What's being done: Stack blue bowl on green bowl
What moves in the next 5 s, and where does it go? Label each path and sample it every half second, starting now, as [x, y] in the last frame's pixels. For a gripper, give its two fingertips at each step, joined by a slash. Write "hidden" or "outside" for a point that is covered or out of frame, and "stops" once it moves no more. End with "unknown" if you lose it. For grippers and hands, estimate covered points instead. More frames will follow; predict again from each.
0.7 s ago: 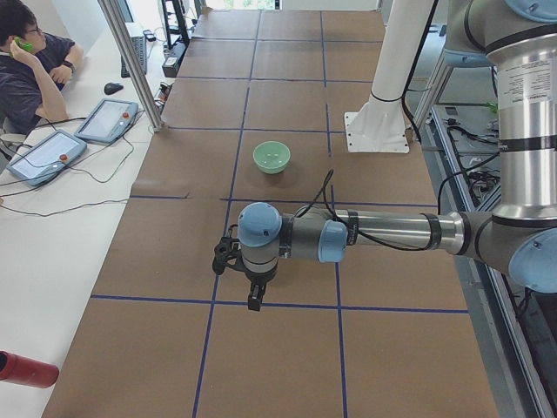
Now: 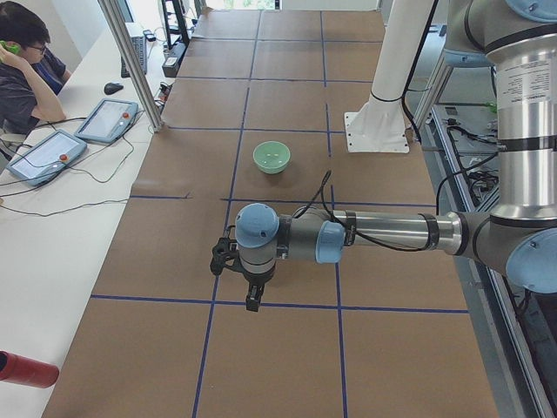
blue bowl: hidden hidden [259, 247] [259, 247] [261, 245] [263, 242] [262, 209] [260, 171] [264, 162] [268, 153] [272, 153]
gripper: [252, 311]/[255, 295] [253, 295]/[256, 279] [255, 281]/[257, 265] [259, 280]/[260, 264] [261, 273]/[262, 261] [263, 266]/[263, 259] [265, 228]/[265, 223] [269, 185]/[267, 181] [273, 174]/[271, 170] [278, 163]/[275, 159] [280, 165]/[277, 160]

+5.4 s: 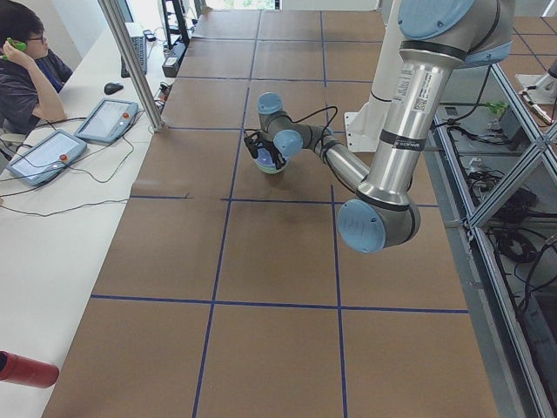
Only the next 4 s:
gripper: [280, 168]/[275, 158] [271, 184]/[268, 171] [262, 207]/[260, 192] [252, 278]/[255, 263] [256, 297]/[259, 281] [259, 313]/[262, 297] [258, 311]/[261, 295] stops

